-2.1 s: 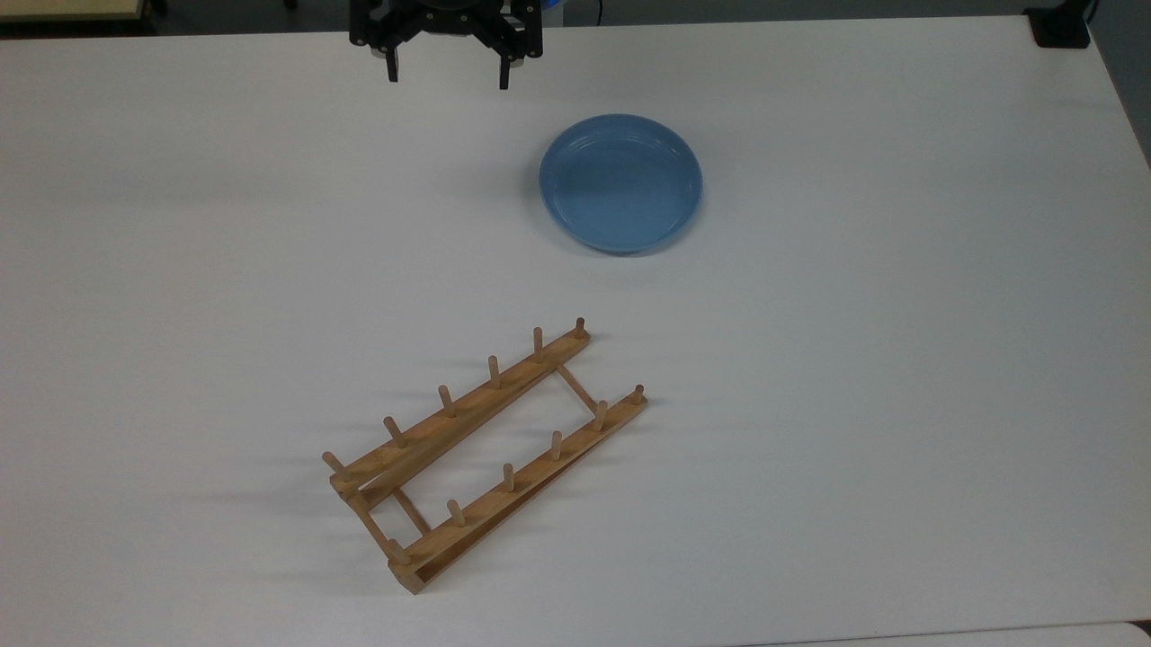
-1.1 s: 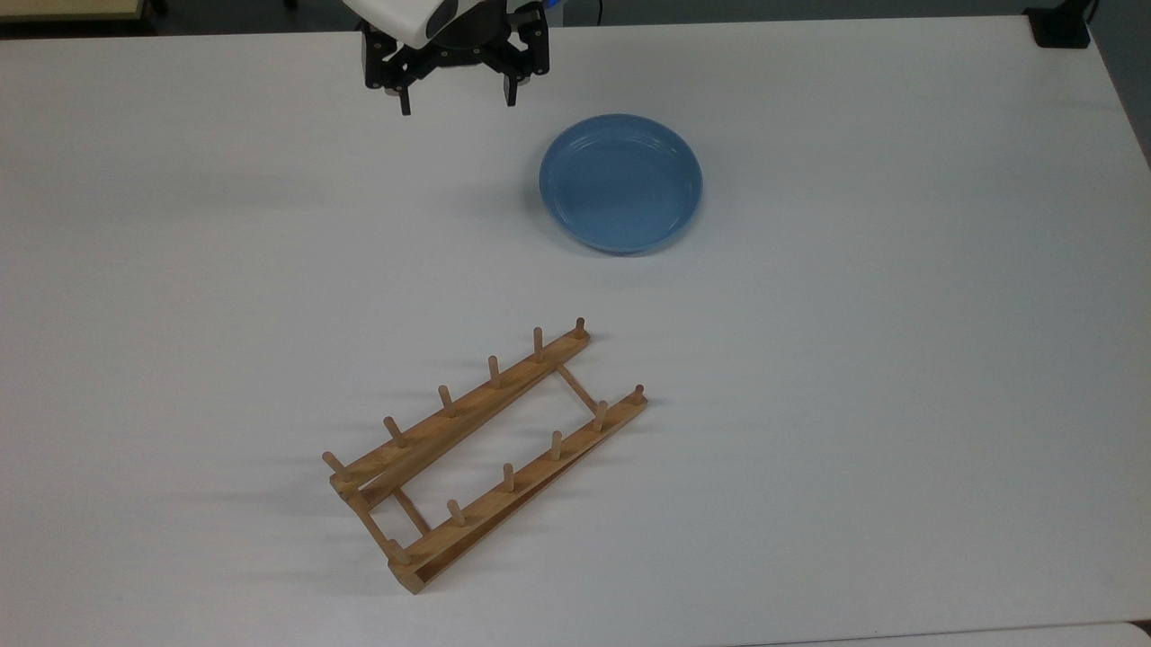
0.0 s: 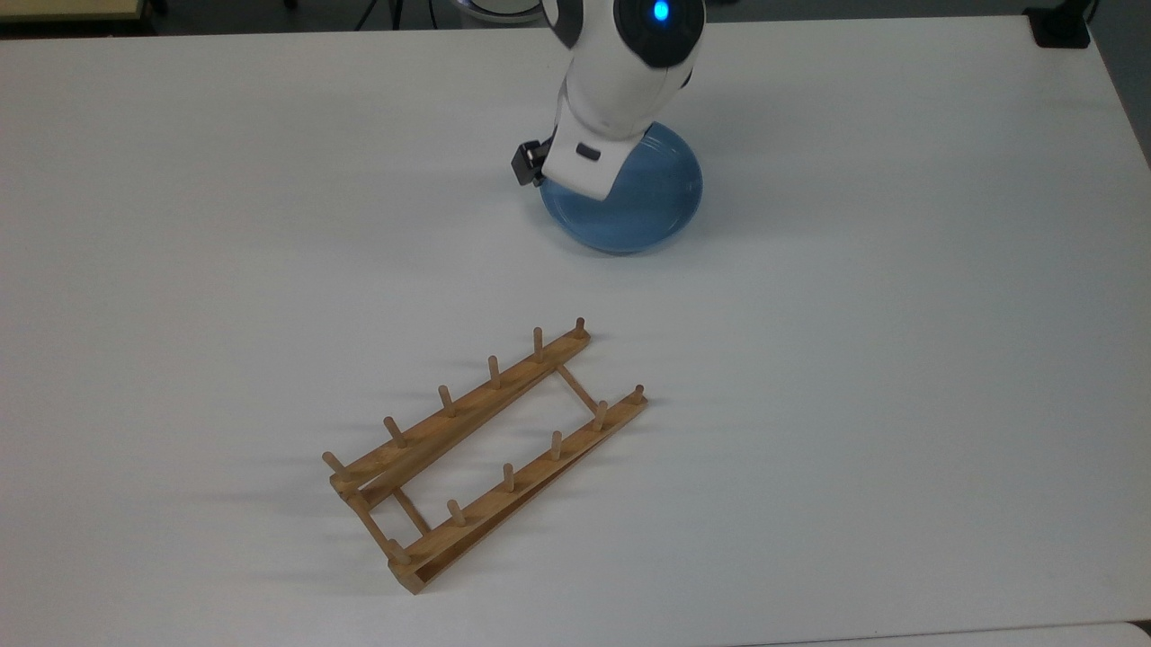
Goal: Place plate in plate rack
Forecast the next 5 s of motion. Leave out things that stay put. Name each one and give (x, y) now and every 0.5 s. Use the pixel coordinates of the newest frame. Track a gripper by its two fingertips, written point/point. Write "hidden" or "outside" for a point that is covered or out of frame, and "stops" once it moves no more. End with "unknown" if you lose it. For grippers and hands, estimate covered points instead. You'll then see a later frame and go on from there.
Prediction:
blue plate: (621, 183) (621, 183) (620, 184) (617, 189) (615, 208) (610, 210) (611, 214) stops
gripper: (537, 179)/(601, 157) (535, 190)/(576, 176) (539, 209)/(565, 200) (540, 211)/(550, 208) (540, 214)/(545, 213) (541, 181)/(543, 181) (520, 202)/(550, 196) (513, 213)/(554, 204) (520, 227)/(551, 220) (527, 227)/(538, 225) (530, 220)/(535, 219)

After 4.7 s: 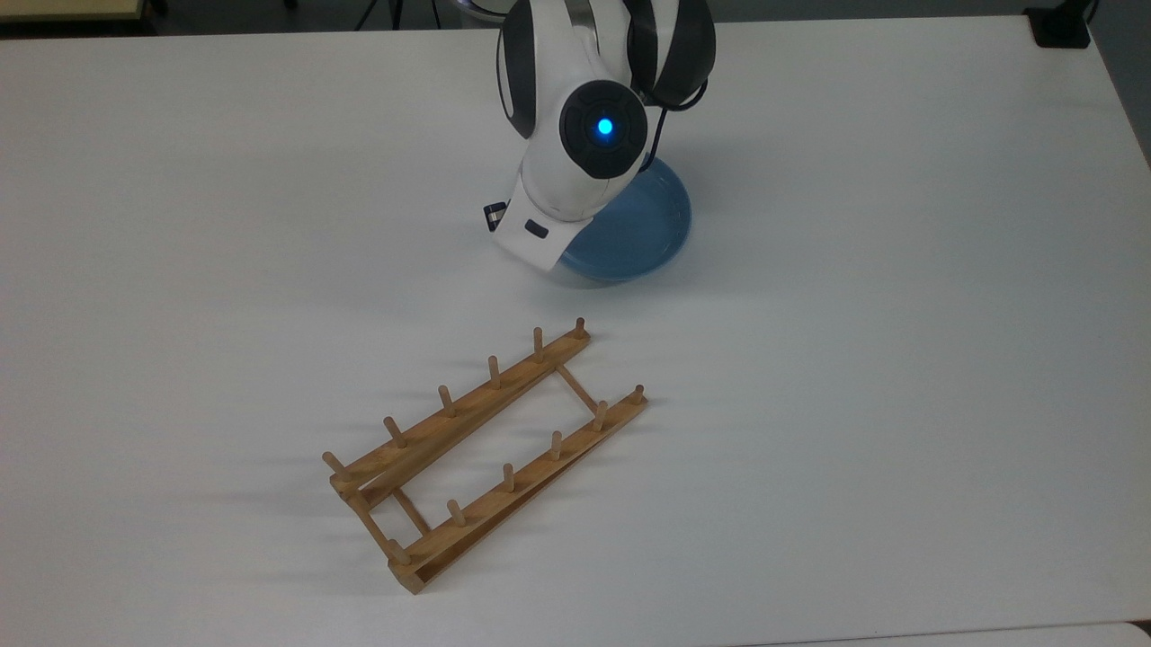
blue plate: (608, 214) (604, 222) (605, 226) (608, 227) (608, 228) (607, 223) (611, 222) (625, 221) (619, 220) (544, 281) (480, 341)
gripper: (527, 227)/(537, 225) (533, 209)/(533, 209) (528, 203)/(534, 202) (485, 225)/(543, 216) (488, 236)/(542, 228) (514, 231)/(531, 229) (524, 228)/(529, 228) (536, 222)/(540, 221) (520, 206)/(525, 205) (425, 227)/(430, 228) (368, 261)/(374, 263)

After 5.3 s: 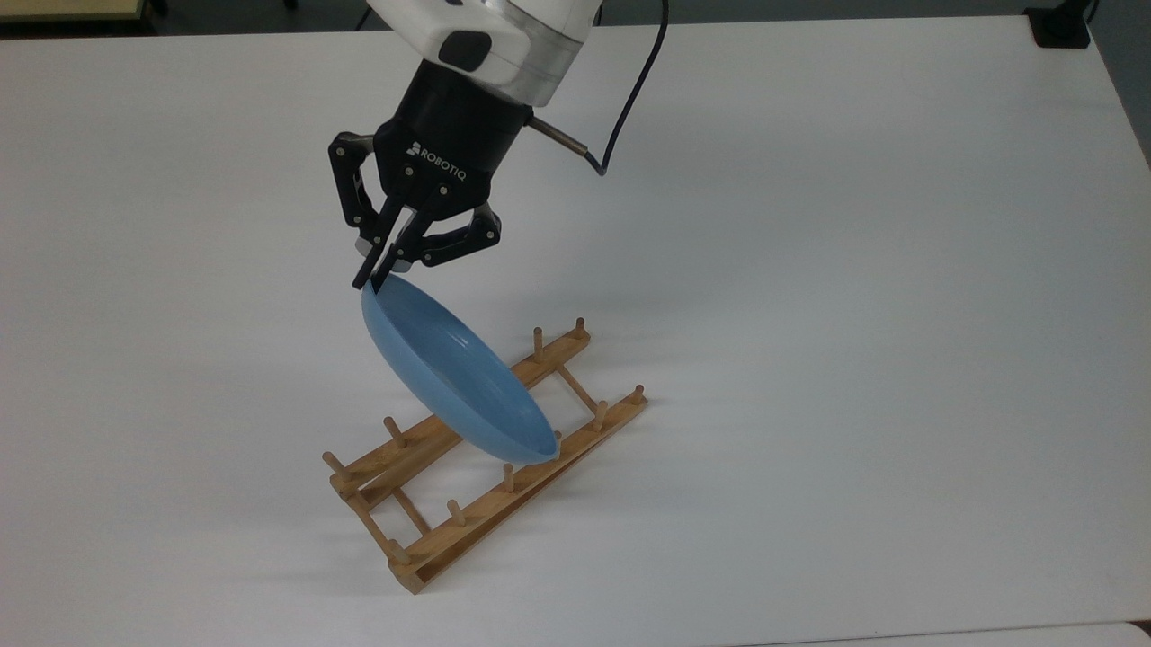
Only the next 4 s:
blue plate: (459, 368) (464, 393) (481, 398) stops
gripper: (360, 282)/(365, 285) (371, 313)/(376, 315) (394, 320)/(399, 323) (400, 325)/(411, 331) (389, 302)/(468, 341) (410, 283)/(508, 329) (435, 201)/(537, 235) (402, 102)/(504, 118) (366, 50)/(467, 62)

